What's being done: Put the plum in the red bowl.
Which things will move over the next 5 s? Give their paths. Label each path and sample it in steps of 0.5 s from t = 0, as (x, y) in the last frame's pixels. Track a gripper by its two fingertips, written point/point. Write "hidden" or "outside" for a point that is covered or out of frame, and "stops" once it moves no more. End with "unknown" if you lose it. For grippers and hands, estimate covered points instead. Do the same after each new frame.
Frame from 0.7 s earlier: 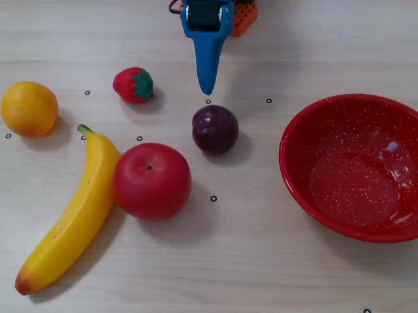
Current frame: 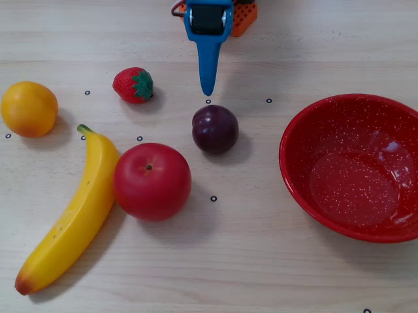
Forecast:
dark purple plum: (216, 130) (216, 130) (216, 130) (216, 130) (216, 130) (216, 130) (216, 130) (216, 130) (214, 128) (214, 126) (221, 109)
blue robot gripper: (208, 95)/(208, 91) (208, 93)/(208, 88) (208, 90)/(208, 85) (209, 103)/(208, 89) (210, 125)/(209, 98) (212, 145)/(210, 107) (213, 156)/(211, 111) (214, 158)/(211, 112) (214, 154)/(212, 112) (214, 151)/(212, 112) (222, 131)/(219, 96)

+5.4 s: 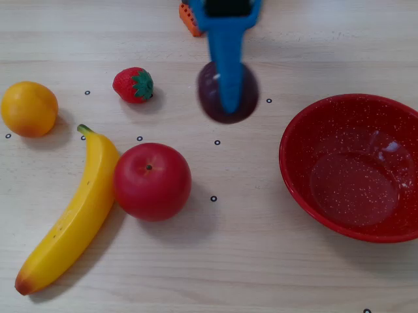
dark purple plum: (228, 91) (385, 57) (374, 132) (370, 144) (385, 201) (362, 191) (375, 185) (388, 164) (395, 169) (394, 167) (393, 166)
blue robot gripper: (230, 112)/(226, 80) (417, 70)/(350, 56) (404, 150)/(346, 122) (400, 162)/(344, 132) (413, 165)/(347, 134) (362, 127)/(339, 113) (273, 65)/(270, 61) (215, 50)/(215, 48) (209, 76)/(209, 74) (215, 85)/(214, 81) (220, 93)/(220, 89)

